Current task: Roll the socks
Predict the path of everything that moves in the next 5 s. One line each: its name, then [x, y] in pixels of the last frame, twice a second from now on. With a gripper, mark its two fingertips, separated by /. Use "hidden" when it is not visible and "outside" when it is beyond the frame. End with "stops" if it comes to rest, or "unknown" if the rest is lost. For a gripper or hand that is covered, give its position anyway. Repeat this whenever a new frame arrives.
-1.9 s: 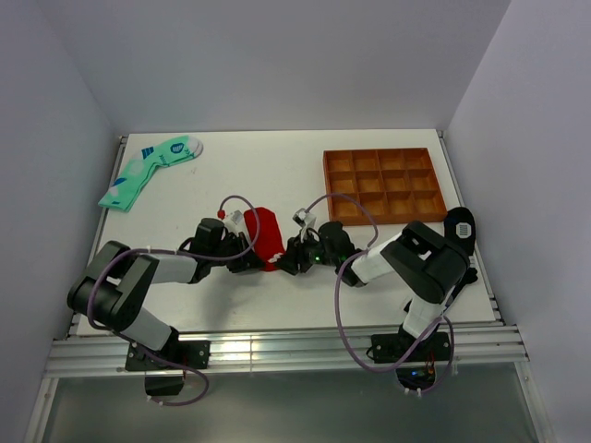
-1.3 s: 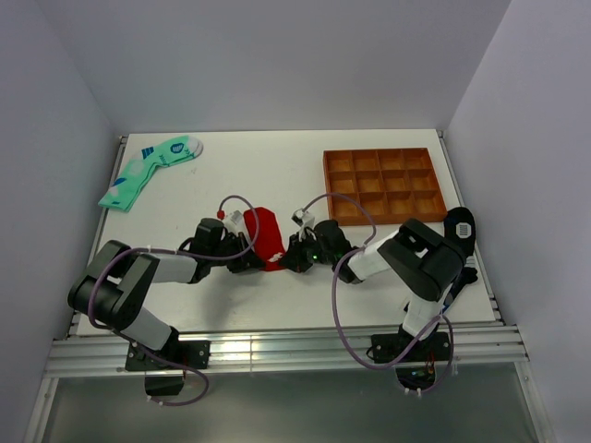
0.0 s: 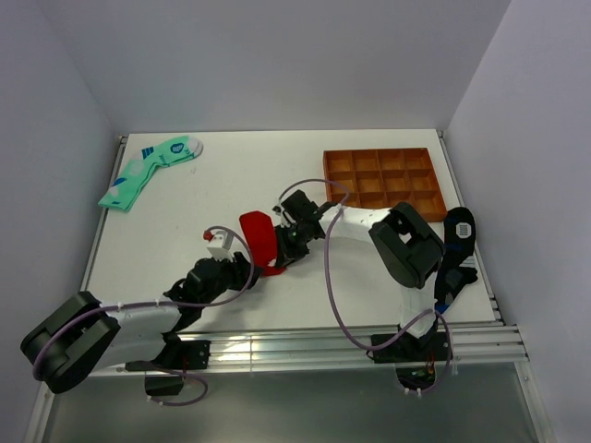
red sock: [262, 242] [268, 250] [269, 252] [269, 252] [268, 253] [277, 253] [282, 253] [279, 254] [277, 255] [273, 258] [268, 258]
robot's left gripper: [252, 266]/[262, 267] [256, 262]/[266, 265] [265, 271]/[276, 276] [268, 273]/[279, 278] [272, 275]/[277, 277] [280, 276]/[280, 276] [283, 275]/[283, 275] [276, 276]/[276, 276] [275, 276]/[275, 276] [270, 282]/[270, 282] [263, 281]/[263, 281]
robot's right gripper: [278, 268]/[279, 268] [287, 276]/[288, 276] [289, 277]/[290, 277] [289, 277]/[290, 277] [289, 277]/[290, 277] [294, 279]/[295, 279] [298, 278]/[306, 276] [296, 262]/[304, 259] [288, 265]/[294, 260] [276, 278]/[281, 271] [273, 284]/[280, 275]

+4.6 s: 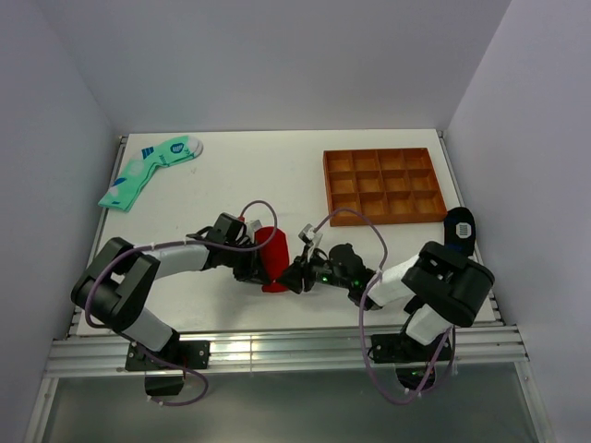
robot's left gripper: [270, 282]/[270, 282] [262, 281]/[262, 281] [261, 282]/[261, 282] [261, 283]/[261, 283] [261, 284]/[261, 284] [260, 284]/[260, 284] [260, 283]/[260, 283] [259, 278]/[259, 278] [256, 273]/[258, 272] [248, 265]/[256, 262] [246, 269]/[255, 269]
robot's right gripper: [275, 279]/[281, 272] [271, 285]/[278, 275] [270, 286]/[277, 276] [277, 278]/[285, 268] [263, 289]/[270, 278] [264, 293]/[271, 282] [265, 292]/[270, 284] [268, 285]/[269, 283] [268, 281]/[269, 280] [267, 283]/[268, 282] [280, 280]/[281, 280]

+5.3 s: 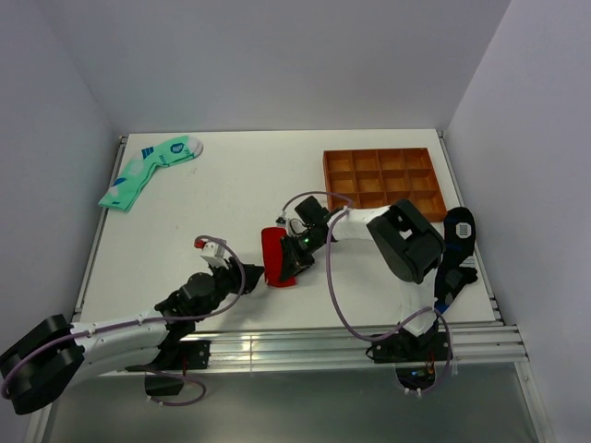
robot's left gripper: [254, 265]/[263, 266] [261, 273]/[271, 276] [268, 273]/[279, 278] [276, 276]/[285, 282] [282, 280]/[290, 287] [282, 278]/[290, 284] [281, 276]/[289, 281] [280, 277]/[289, 281] [278, 274]/[287, 279] [283, 274]/[292, 279] [288, 273]/[296, 277]
robot's right gripper: [281, 281]/[283, 281] [285, 283]/[287, 283] [289, 285]/[290, 285] [289, 285]/[291, 285] [289, 285]/[291, 285] [289, 285]/[291, 285] [289, 285]/[291, 285] [289, 283]/[291, 283] [287, 274]/[289, 274] [290, 273]/[292, 273] [292, 272]/[294, 272]

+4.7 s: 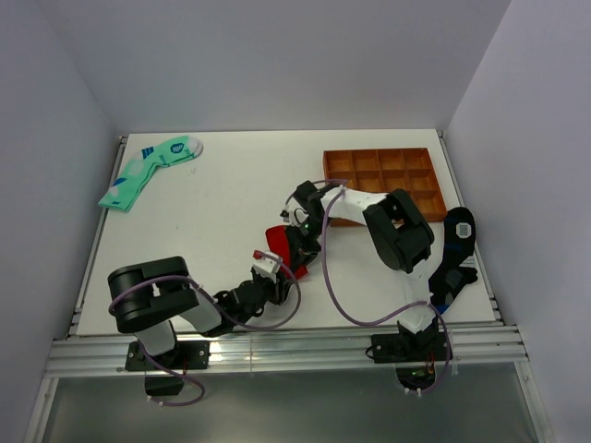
red sock: [286, 253] [288, 251] [292, 251] [298, 253] [306, 254] [311, 255] [313, 256] [311, 259] [303, 259] stops
robot's left gripper: [285, 273]/[294, 278] [290, 272]/[294, 275] [294, 273]/[296, 274] [303, 275]/[305, 276] [309, 277]/[311, 278] [312, 277]/[314, 278] [310, 278]/[312, 279] [307, 279]/[309, 280] [307, 278]/[309, 279] [300, 277]/[301, 278] [296, 281]/[297, 282]
robot's right gripper: [291, 272]/[293, 272] [292, 271]/[295, 271] [291, 271]/[299, 271] [291, 255]/[301, 254] [298, 245]/[309, 246] [311, 234]/[320, 235] [322, 237]/[329, 240] [322, 242]/[329, 245] [301, 237]/[304, 238] [297, 237]/[301, 239] [303, 232]/[312, 235]

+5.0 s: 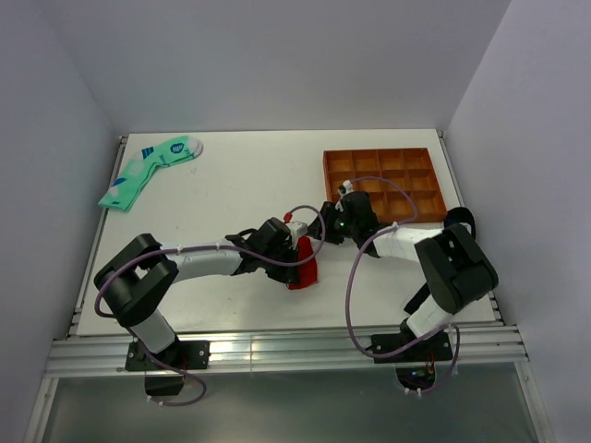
red sock: [300, 263] [298, 265] [298, 265] [298, 265] [298, 265] [300, 265] [303, 262] [305, 261] [307, 261] [306, 261] [290, 256]
robot's left gripper: [296, 281]/[297, 282] [293, 284]/[294, 285] [293, 285]/[294, 285] [293, 285]/[295, 285] [294, 285]/[295, 286] [295, 285]/[297, 285] [282, 269]/[290, 270] [282, 248]/[290, 248] [297, 242]/[304, 243] [300, 243]/[300, 243] [270, 243]/[270, 243]
robot's right gripper: [305, 231]/[313, 235] [314, 248]/[321, 250] [303, 263]/[310, 261] [302, 271]/[311, 268] [300, 278]/[308, 274] [306, 275]/[307, 275] [311, 274]/[312, 274] [311, 274]/[312, 274] [311, 274]/[312, 274] [311, 274]/[312, 274] [302, 268]/[303, 268]

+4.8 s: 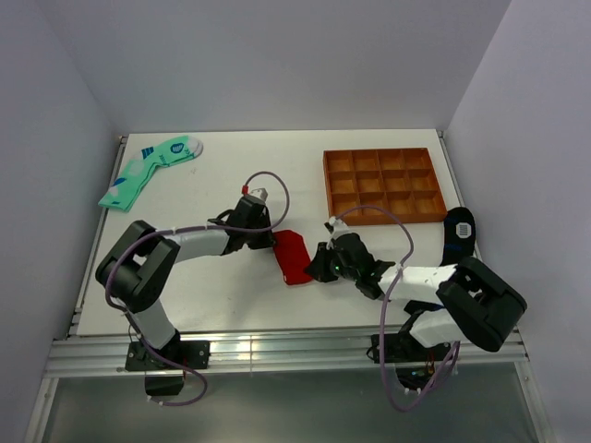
robot's left gripper: [276, 242]/[276, 242] [266, 240]/[266, 240] [264, 241]/[269, 240] [267, 236]/[283, 236] [274, 262]/[293, 268] [285, 265]/[302, 275] [293, 267]/[308, 278] [291, 266]/[306, 276] [290, 271]/[302, 278] [294, 272]/[299, 275] [295, 267]/[299, 268]
robot's right gripper: [306, 269]/[307, 269] [296, 267]/[297, 267] [295, 265]/[296, 265] [297, 266]/[298, 266] [299, 266]/[300, 266] [303, 266]/[304, 266] [303, 266]/[305, 266] [303, 267]/[304, 266] [302, 267]/[303, 267] [302, 267]/[303, 267] [298, 259]/[306, 260]

